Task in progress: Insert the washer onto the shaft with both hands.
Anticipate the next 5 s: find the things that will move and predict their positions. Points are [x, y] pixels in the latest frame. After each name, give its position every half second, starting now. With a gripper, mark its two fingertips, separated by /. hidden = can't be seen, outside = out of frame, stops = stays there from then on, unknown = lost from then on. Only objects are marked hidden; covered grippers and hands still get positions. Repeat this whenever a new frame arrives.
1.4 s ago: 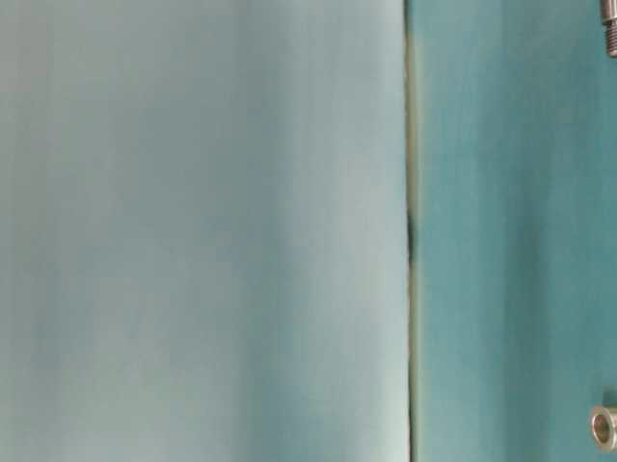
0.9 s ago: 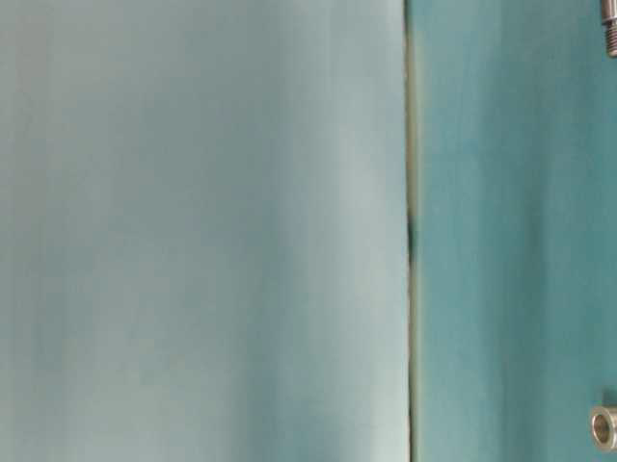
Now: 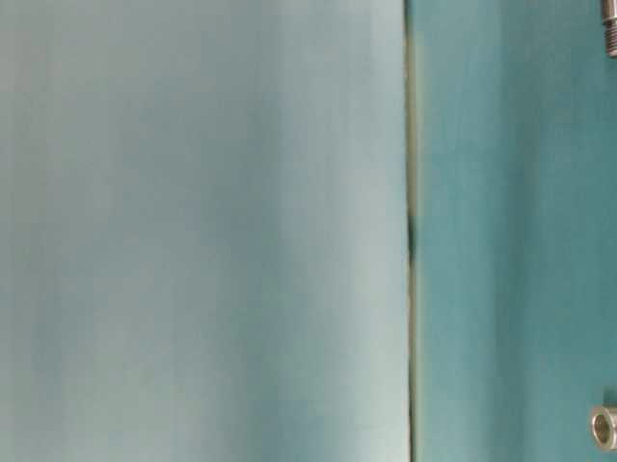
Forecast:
left gripper: outside outside outside [496, 460]/[452, 455] [539, 458]/[489, 440] [581, 455]/[526, 425] [606, 451]/[560, 419] [615, 447]/[586, 419] [615, 446]/[591, 420] stops
right gripper: outside outside outside outside outside [569, 0]/[524, 10] [586, 0]/[543, 7] [608, 0]/[567, 3] [614, 0]/[576, 0] [615, 0]/[587, 0] [615, 0]/[593, 0]

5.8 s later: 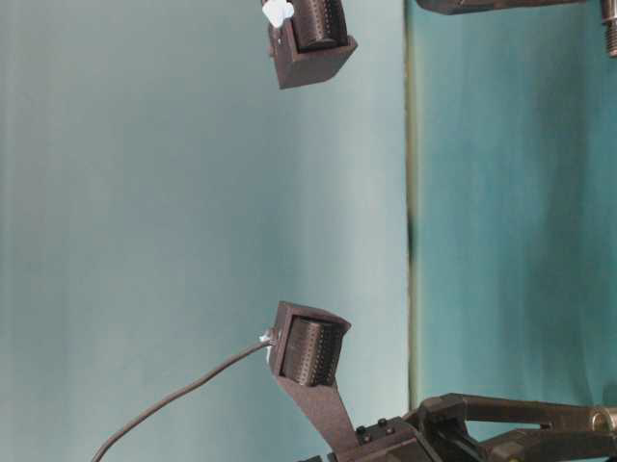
metal washer: [605, 427] [605, 427] [606, 427] [611, 429] [613, 430] [613, 430] [613, 430] [611, 430] [604, 428] [596, 427] [574, 421]
threaded metal shaft: [611, 18] [611, 18] [611, 18] [611, 18] [611, 18] [611, 18] [610, 18] [608, 18] [600, 18] [591, 18] [534, 39]
left gripper: [615, 444]/[594, 419] [615, 444]/[594, 419] [615, 443]/[595, 419] [615, 437]/[607, 424] [615, 435]/[612, 426] [615, 435]/[612, 426] [615, 435]/[612, 426] [615, 435]/[610, 426] [615, 435]/[603, 425] [614, 434]/[595, 424] [597, 426]/[575, 416]
right gripper: [615, 0]/[592, 0] outside outside outside outside outside outside outside outside outside [563, 0]/[548, 6]

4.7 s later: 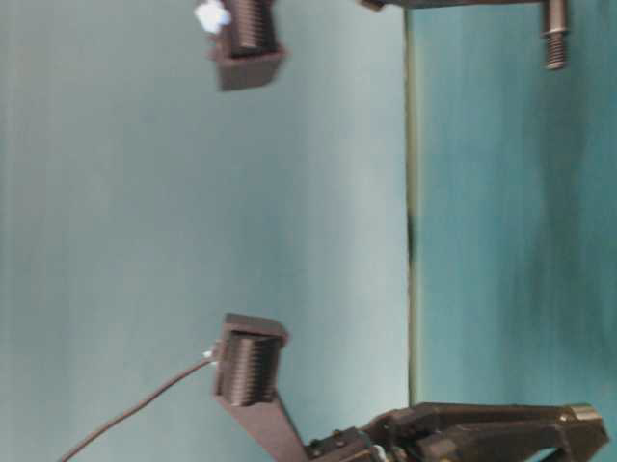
metal washer: [581, 424] [571, 420] [472, 324] [457, 299] [440, 272] [449, 253] [461, 216] [465, 197] [472, 181] [486, 171] [503, 152]
threaded metal shaft: [555, 25] [524, 46] [513, 57] [531, 73] [537, 94] [533, 107] [528, 116] [515, 123] [507, 131] [507, 137] [509, 143]
left gripper: [603, 429]/[581, 419] [593, 425]/[572, 415] [487, 326]/[470, 321] [470, 297]/[455, 294] [450, 264]/[439, 266] [459, 245]/[447, 248] [472, 208]/[460, 211] [476, 187]/[464, 192] [484, 170]/[471, 176] [498, 159]/[485, 166] [516, 138]/[502, 146]
right gripper: [582, 0]/[567, 0] [553, 0]/[540, 8] [552, 11]/[540, 17] [574, 28]/[560, 33] [584, 52]/[569, 56] [584, 67]/[568, 69] [581, 77]/[565, 78] [567, 89]/[553, 87] [558, 99]/[546, 95] [557, 106]/[546, 101] [559, 110]/[547, 105]

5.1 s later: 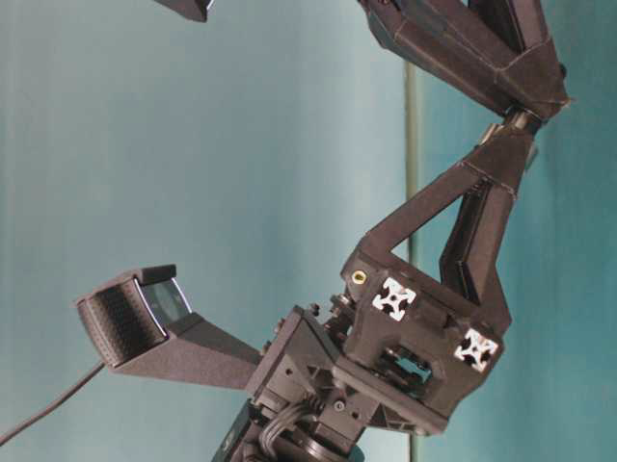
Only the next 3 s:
metal washer: [508, 145] [520, 132] [527, 131] [533, 123] stops
threaded metal shaft: [510, 143] [511, 143] [518, 143] stops
left gripper: [521, 131]/[507, 140] [533, 117]/[519, 126] [542, 115]/[527, 124] [548, 105]/[532, 116] [545, 116]/[521, 126] [514, 182]/[483, 184] [483, 247]/[445, 242]
right gripper: [560, 111]/[548, 106] [562, 111]/[549, 106] [568, 109]/[555, 104] [573, 105]/[559, 101] stops

